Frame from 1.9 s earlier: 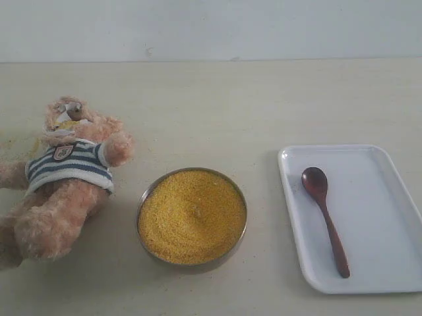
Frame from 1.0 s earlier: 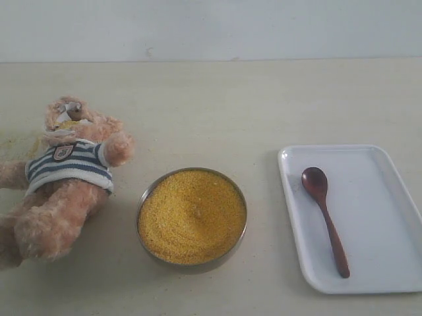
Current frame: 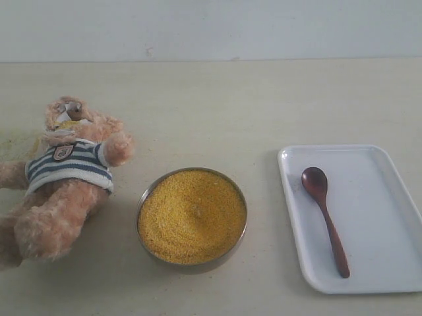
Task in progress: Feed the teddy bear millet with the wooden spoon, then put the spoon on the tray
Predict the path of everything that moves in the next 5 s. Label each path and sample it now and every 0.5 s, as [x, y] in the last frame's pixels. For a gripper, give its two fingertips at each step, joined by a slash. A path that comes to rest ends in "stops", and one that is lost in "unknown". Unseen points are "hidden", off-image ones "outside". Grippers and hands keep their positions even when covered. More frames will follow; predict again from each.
teddy bear in striped shirt: [62, 180] [62, 180] [61, 181] [59, 182] [59, 174] [66, 158] [71, 171] stops
robot's left gripper: outside [5, 170]/[63, 161] [26, 195]/[85, 186] [43, 214]/[98, 209] [52, 209]/[78, 209] [31, 182]/[50, 203] [22, 194]/[36, 219] stops
robot's right gripper: outside outside outside outside outside outside outside outside outside [338, 210]/[370, 200] [314, 236]/[343, 227]

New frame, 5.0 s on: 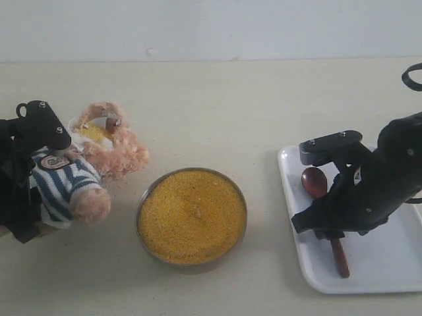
dark wooden spoon: [326, 219] [328, 196] [287, 175] [252, 175] [231, 199] hidden [228, 224] [229, 228] [231, 212] [211, 191] [185, 159]
robot's left gripper: [22, 195]/[36, 220] [22, 195]/[36, 220] [25, 193]/[40, 218] [26, 193]/[41, 218] [26, 193]/[41, 218] [27, 193]/[41, 218] [27, 193]/[42, 218] [28, 194]/[43, 218] [28, 194]/[43, 218] stops
robot's right gripper: [314, 236]/[343, 227] [327, 209]/[332, 206] [295, 177]/[297, 169] [240, 176]/[238, 170] [232, 207]/[229, 201] [235, 226]/[234, 218] [233, 231]/[235, 223] [235, 234]/[237, 228] [233, 220]/[237, 214] [219, 212]/[223, 207] [165, 136]/[170, 131]

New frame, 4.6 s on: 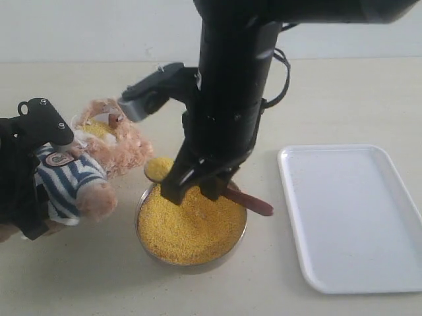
dark wooden spoon: [207, 186] [180, 152] [152, 117] [140, 104] [138, 99] hidden hidden hidden hidden hidden [166, 84]
robot's right gripper: [207, 195]/[212, 190] [156, 130]/[160, 126] [157, 126]/[160, 121] [148, 110]/[150, 104] [147, 103]/[149, 97] [147, 105]/[148, 98] [148, 97]/[148, 90] [156, 86]/[157, 79] [155, 89]/[156, 82] [154, 90]/[154, 84] [175, 86]/[179, 80]

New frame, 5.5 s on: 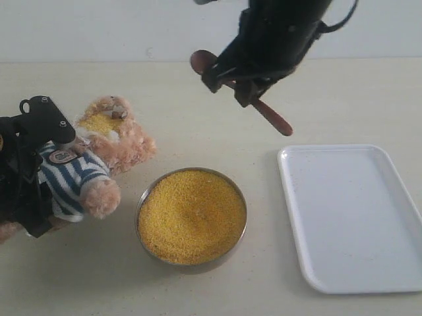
teddy bear in striped shirt: [74, 169] [74, 167] [74, 166] [74, 165] [69, 165] [59, 165] [61, 171] [61, 176] stops
dark wooden spoon: [240, 92] [358, 154] [372, 188] [373, 199] [358, 219] stops
robot's left gripper: [34, 191]/[49, 215] [34, 190]/[51, 213] [35, 189]/[51, 212] [35, 189]/[52, 212] [36, 187]/[58, 205] [47, 189]/[76, 197] [37, 183]/[95, 193] [21, 152]/[93, 162] [26, 123]/[31, 123] outside outside
robot's right gripper: [240, 102]/[245, 99] [354, 160]/[360, 159] [368, 198]/[374, 197] [370, 208]/[376, 208] [348, 201]/[386, 201] [347, 172]/[387, 166] [343, 172]/[384, 166] [339, 172]/[379, 166] [363, 170]/[364, 170] [410, 143]/[410, 143] [415, 143]/[416, 143]

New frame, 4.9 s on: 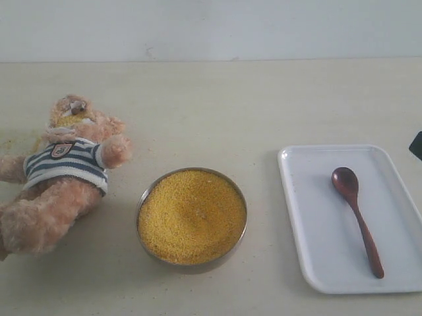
robot's right gripper: [415, 145]/[416, 145] [420, 134]/[420, 134] [420, 133]/[421, 133] [420, 133]/[421, 133] [420, 133]/[421, 133] outside outside outside outside outside outside

